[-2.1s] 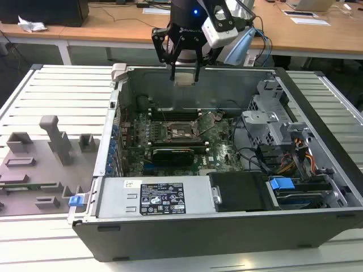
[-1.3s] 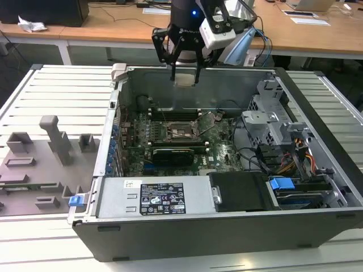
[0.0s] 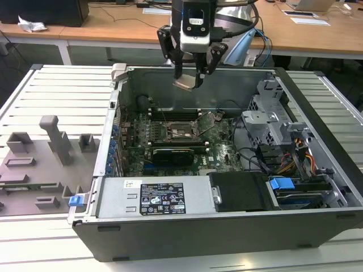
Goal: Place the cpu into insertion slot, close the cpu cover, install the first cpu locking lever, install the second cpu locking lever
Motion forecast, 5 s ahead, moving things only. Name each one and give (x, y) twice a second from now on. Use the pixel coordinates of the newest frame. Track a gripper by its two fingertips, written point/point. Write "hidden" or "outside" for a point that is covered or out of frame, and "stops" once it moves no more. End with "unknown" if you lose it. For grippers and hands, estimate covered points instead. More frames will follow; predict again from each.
gripper: (197, 87)/(180, 80) (197, 88)/(181, 80) (197, 90)/(183, 80) (197, 90)/(183, 81) (197, 91)/(183, 82) (197, 92)/(183, 82) stops

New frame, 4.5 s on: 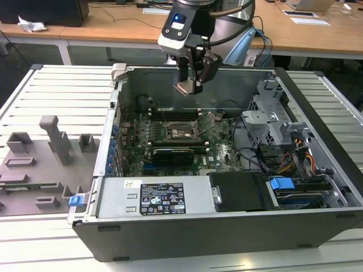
silver CPU chip: (185, 87) (185, 88) (185, 89) (185, 89) (185, 92) (185, 97) (185, 101) (185, 105) (185, 110) (184, 113) (184, 117)
gripper: (196, 94)/(184, 84) (196, 94)/(184, 84) (195, 95)/(184, 84) (194, 96)/(185, 85) (194, 99)/(185, 88) (192, 106)/(187, 94) (191, 109)/(187, 97) (190, 115)/(188, 103) (189, 117)/(187, 105) (188, 121)/(186, 109) (188, 126)/(186, 114)

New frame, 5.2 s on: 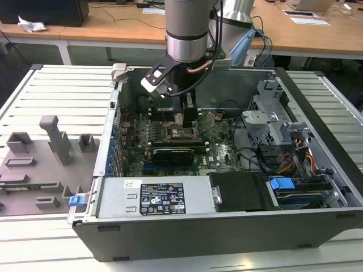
silver CPU chip: (184, 118) (184, 120) (183, 122) (183, 125) (182, 127) (181, 128) stops
gripper: (188, 127)/(185, 115) (187, 129)/(185, 118) (187, 130)/(185, 119) (186, 133)/(184, 121) (184, 135)/(183, 123) (184, 134)/(182, 123) (184, 136)/(182, 125) stops

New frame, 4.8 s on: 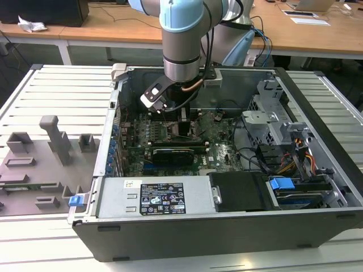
gripper: (183, 138)/(182, 126) (183, 138)/(182, 125) (183, 134)/(182, 124) (182, 128)/(182, 128) (182, 127)/(182, 126) (182, 125)/(182, 125) (183, 125)/(182, 124) (183, 123)/(183, 123) (183, 121)/(183, 121) (183, 120)/(183, 119) (183, 118)/(183, 118)

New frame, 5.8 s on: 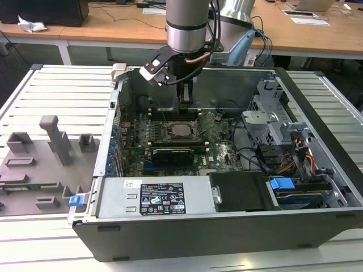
gripper: (183, 114)/(183, 114) (184, 113)/(184, 113) (186, 113)/(186, 113) (190, 113)/(189, 112) (193, 111)/(193, 111) (199, 111)/(199, 111) (203, 112)/(203, 111) (209, 112)/(209, 112) (212, 112)/(212, 112) (216, 113)/(216, 113) (218, 114)/(218, 114)

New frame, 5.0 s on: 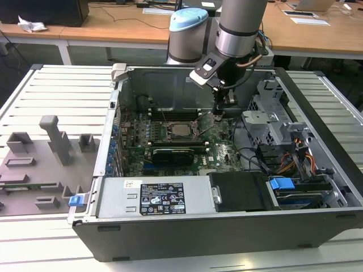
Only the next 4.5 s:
metal CPU socket cover: (205, 122) (205, 122) (205, 122) (203, 122) (198, 121) (194, 123) (191, 125) (187, 127) (184, 128) (183, 129)
gripper: (218, 114)/(218, 114) (220, 115)/(220, 115) (220, 117)/(220, 117) (217, 117)/(217, 117) (213, 117)/(213, 117) (209, 117)/(209, 117) (206, 118)/(206, 117) (202, 118)/(202, 118) (200, 118)/(199, 118) (197, 118)/(197, 118)

